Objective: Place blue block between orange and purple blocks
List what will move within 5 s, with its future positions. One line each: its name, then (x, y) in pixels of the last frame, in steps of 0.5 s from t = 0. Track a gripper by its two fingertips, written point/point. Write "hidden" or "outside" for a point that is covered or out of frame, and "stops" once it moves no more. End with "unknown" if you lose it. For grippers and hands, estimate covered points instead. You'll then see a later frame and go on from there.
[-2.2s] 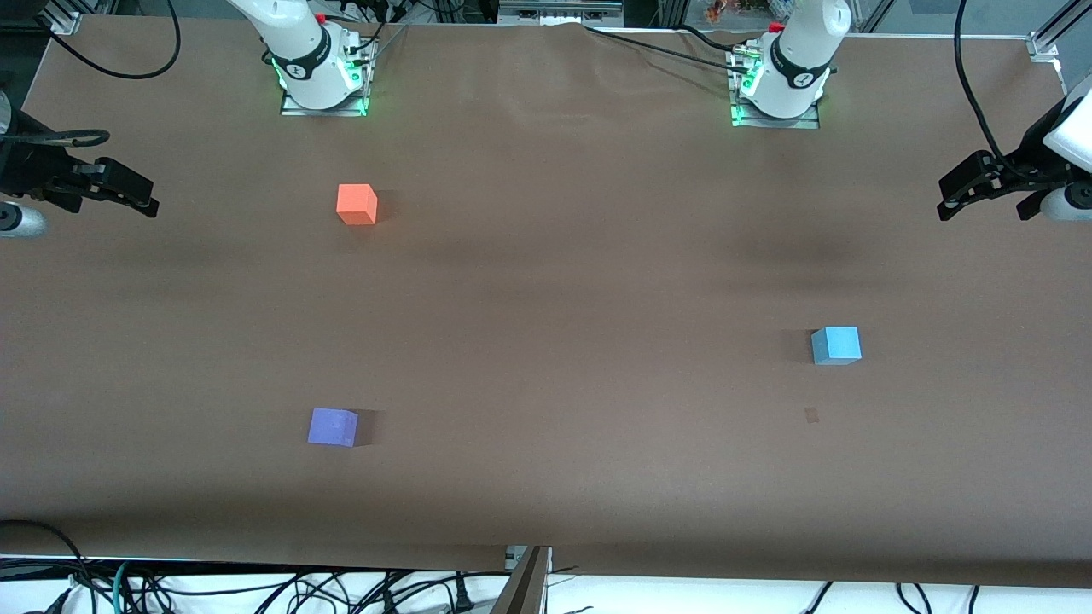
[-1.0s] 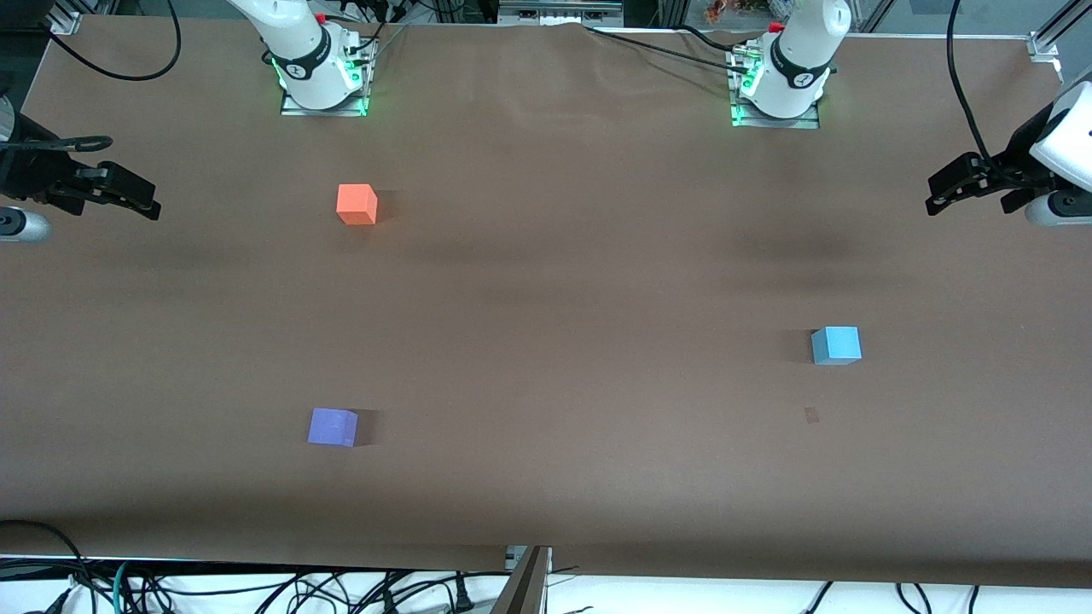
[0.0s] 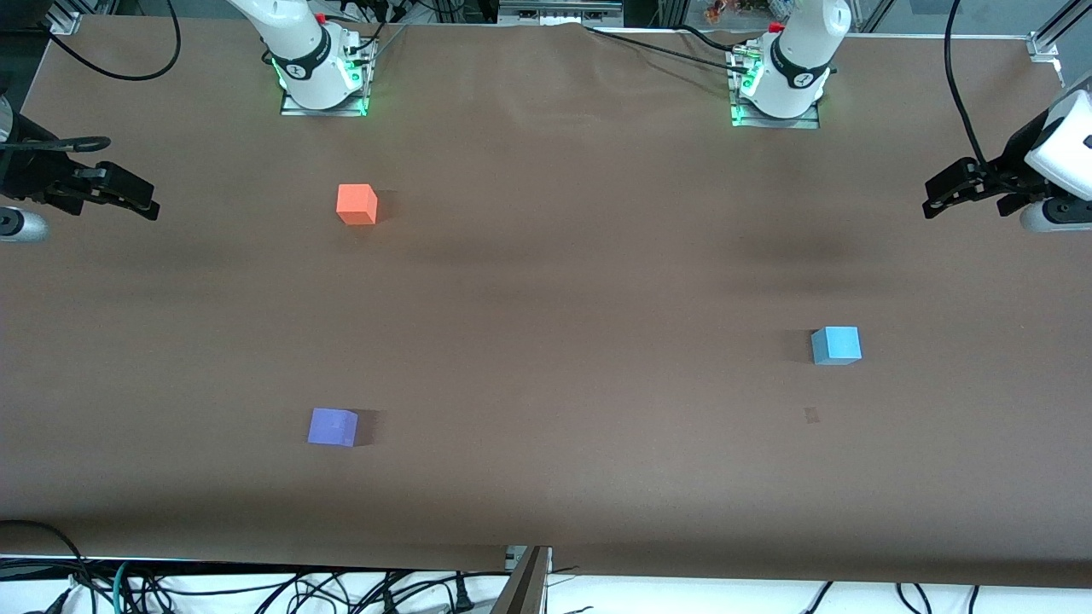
light blue block: (836, 345) (836, 345) (836, 345) (836, 345) (836, 345) (834, 345) (807, 349) (715, 343) (619, 331) hidden hidden
robot's left gripper: (928, 211)/(997, 208) (925, 214)/(992, 211) (879, 271)/(937, 268) (827, 316)/(875, 313) (817, 337)/(862, 334) (810, 345)/(851, 341) (812, 349)/(841, 349) (708, 338)/(737, 343) (559, 320)/(588, 321) (504, 316)/(532, 316) (487, 318)/(531, 317)
robot's right gripper: (83, 209)/(153, 213) (83, 209)/(153, 213) (83, 209)/(153, 213) (83, 209)/(153, 214) (83, 209)/(152, 214) (82, 209)/(152, 214) (82, 209)/(152, 214) (82, 209)/(152, 214) (82, 209)/(151, 214) (103, 229)/(169, 233) (131, 260)/(193, 264)

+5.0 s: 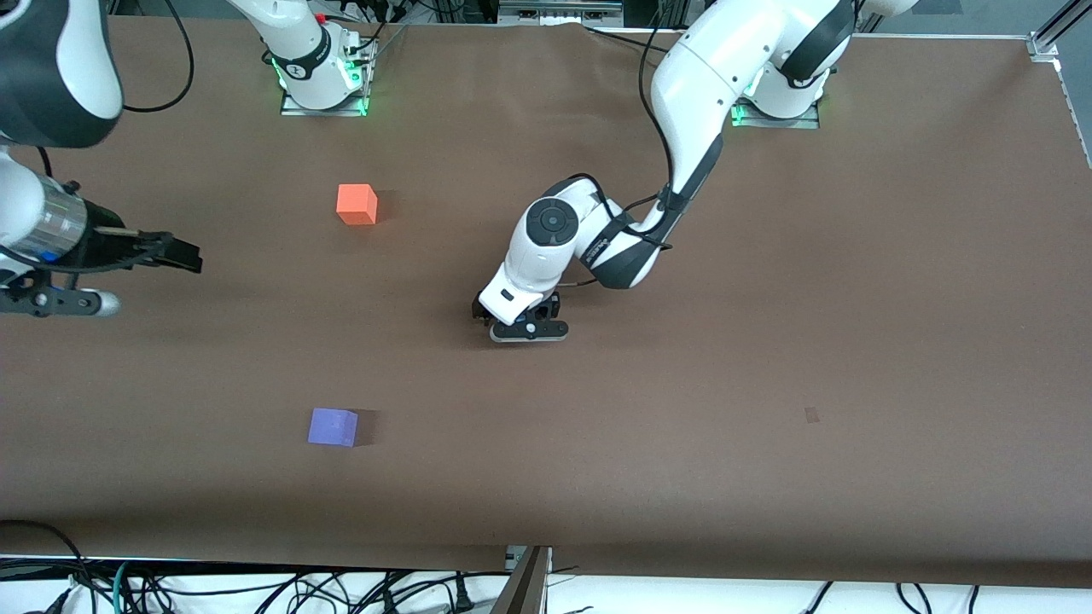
light blue block: hidden (514, 317) (514, 317) (514, 317) (514, 317) (514, 317) (514, 317) (494, 325) (460, 337) (362, 315) (339, 309)
robot's left gripper: (487, 320)/(531, 319) (546, 312)/(599, 304) (672, 290)/(731, 274) (863, 222)/(928, 214) (935, 195)/(1001, 186) (915, 217)/(977, 208) (918, 228)/(983, 223) (913, 229)/(978, 226) (929, 231)/(995, 226) (937, 225)/(1006, 222) (935, 222)/(1004, 222)
robot's right gripper: (135, 263)/(198, 267) (251, 298)/(310, 292) (370, 310)/(425, 311) (448, 322)/(497, 328) (481, 319)/(528, 325) (485, 322)/(530, 327) (492, 320)/(537, 325) (502, 324)/(530, 327) (439, 337)/(467, 340) (343, 318)/(370, 323) (319, 309)/(344, 312)

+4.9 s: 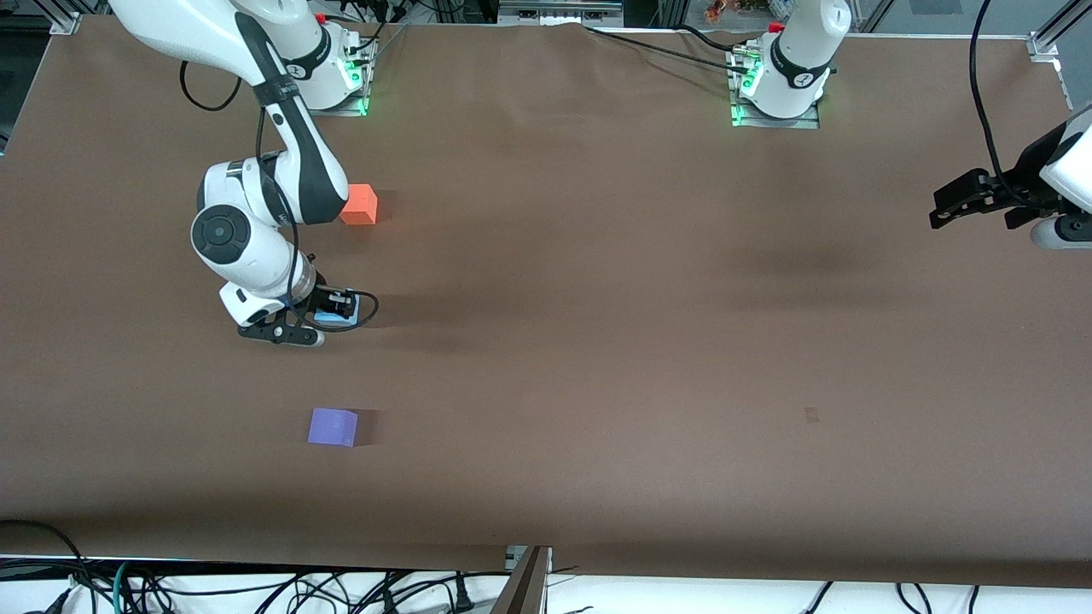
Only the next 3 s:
robot's right gripper: (318, 311)/(344, 314) (323, 308)/(347, 311) (287, 315)/(335, 315) (215, 287)/(274, 282) (147, 253)/(215, 247) (49, 207)/(126, 206) (69, 191)/(144, 188)

